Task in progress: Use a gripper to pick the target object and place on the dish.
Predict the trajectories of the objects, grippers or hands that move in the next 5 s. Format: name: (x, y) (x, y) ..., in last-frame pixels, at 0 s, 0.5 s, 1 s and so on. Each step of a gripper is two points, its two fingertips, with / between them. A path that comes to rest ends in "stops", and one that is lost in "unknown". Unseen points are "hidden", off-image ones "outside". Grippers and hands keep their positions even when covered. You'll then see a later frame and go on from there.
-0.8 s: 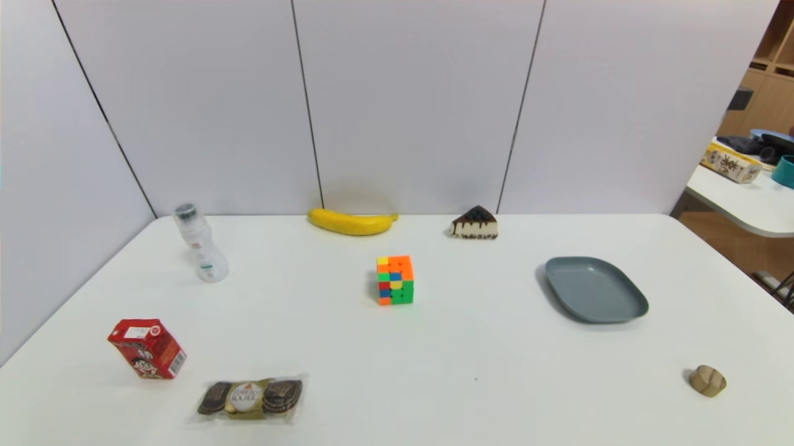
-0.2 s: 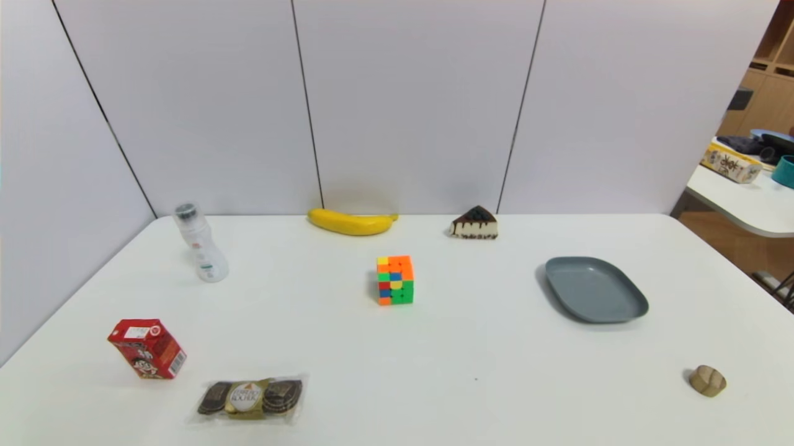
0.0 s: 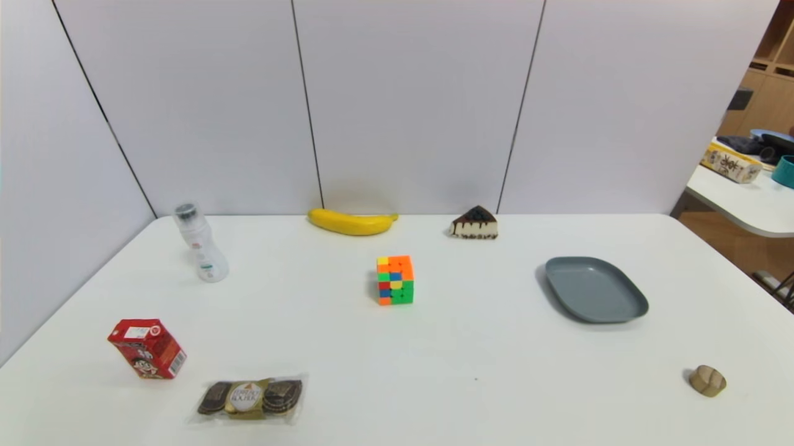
small brown bread roll: (707, 380) (707, 380) (707, 380) (707, 380) (707, 380) (707, 380) (707, 380) (706, 381) (695, 364) (675, 322) (638, 286)
black robot gripper: outside outside (767, 387)/(793, 391) (721, 382)/(771, 385) (690, 378)/(743, 379) (672, 380)/(727, 378) (667, 383)/(725, 379) (675, 381)/(722, 381) (678, 360)/(710, 364) (657, 318)/(689, 321) (621, 283)/(651, 284)

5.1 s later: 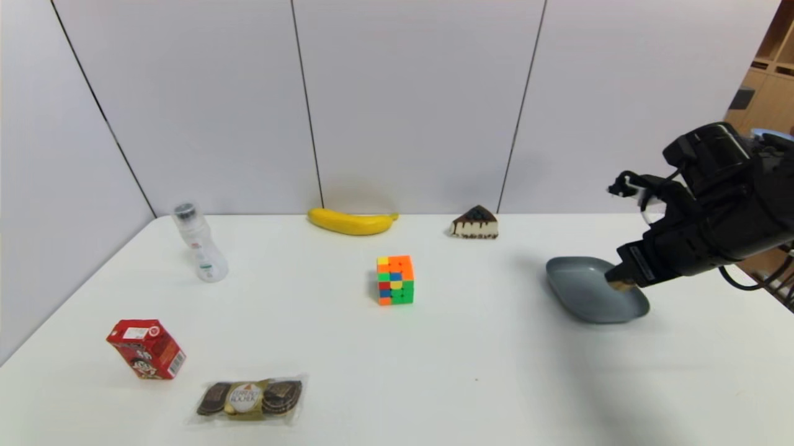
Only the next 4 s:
small brown bread roll: (622, 279) (590, 275) (579, 274) stops
black robot gripper: (605, 276)/(634, 278) (577, 273)/(602, 274) (567, 269)/(596, 269) (568, 266)/(603, 265) (568, 264)/(608, 261) outside outside outside outside

